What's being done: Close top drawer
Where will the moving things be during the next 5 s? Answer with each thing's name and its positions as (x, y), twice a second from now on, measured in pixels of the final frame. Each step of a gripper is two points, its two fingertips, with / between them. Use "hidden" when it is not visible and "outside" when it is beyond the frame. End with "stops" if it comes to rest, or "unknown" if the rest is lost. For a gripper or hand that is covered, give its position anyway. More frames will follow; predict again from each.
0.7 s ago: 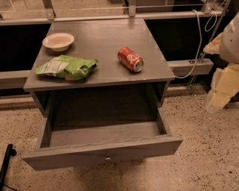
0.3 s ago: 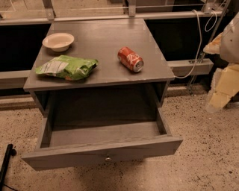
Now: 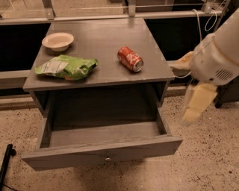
grey wooden drawer: (103, 126) (103, 126) (103, 126) (103, 126) (103, 126) (103, 126) (103, 126) (103, 126) (103, 125) (103, 123) (103, 120)
white gripper with yellow fingers: (169, 65)/(184, 124) (156, 73)/(172, 133) (151, 79)/(164, 138) (147, 91)/(156, 140) (138, 117)/(139, 140) (135, 130)/(136, 146) (132, 143)/(133, 152) (130, 154)/(130, 158) (131, 153)/(132, 156) (133, 150)/(133, 153) (129, 145)/(129, 148)

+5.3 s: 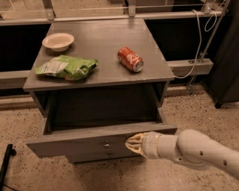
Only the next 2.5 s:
grey wooden drawer: (103, 118) (103, 111) (103, 107) (103, 103) (102, 101) (102, 98)
white gripper with yellow fingers: (126, 141)/(125, 144) (124, 134)/(124, 137) (123, 129)/(122, 132) (121, 124)/(120, 127) (117, 121)/(117, 124) (114, 117)/(113, 120)

